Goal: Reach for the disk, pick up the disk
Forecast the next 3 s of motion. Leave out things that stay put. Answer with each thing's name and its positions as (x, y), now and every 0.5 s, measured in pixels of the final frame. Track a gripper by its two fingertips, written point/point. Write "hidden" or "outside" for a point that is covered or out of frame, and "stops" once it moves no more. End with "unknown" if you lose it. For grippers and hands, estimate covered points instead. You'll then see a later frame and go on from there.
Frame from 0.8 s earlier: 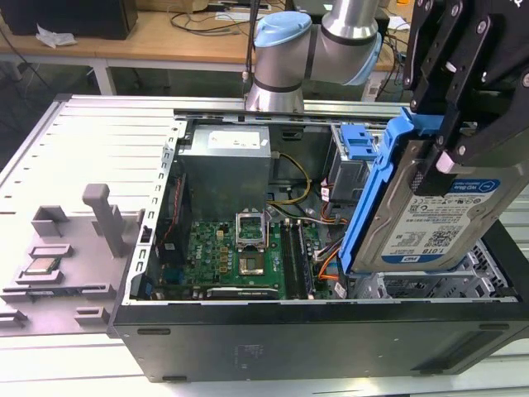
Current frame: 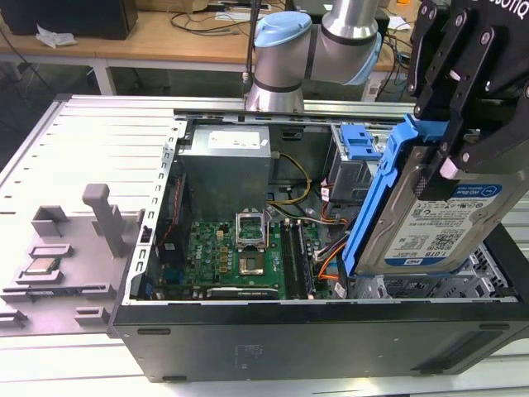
hard disk in blue caddy: (441, 202) (445, 204) (449, 205) (452, 207) (455, 205) (457, 202) (459, 198)
gripper: (418, 172)/(432, 197) (417, 177)/(432, 203) (422, 181)/(436, 206) (431, 179)/(446, 204) (436, 180)/(451, 203) (444, 175)/(459, 197) (446, 170)/(460, 191)

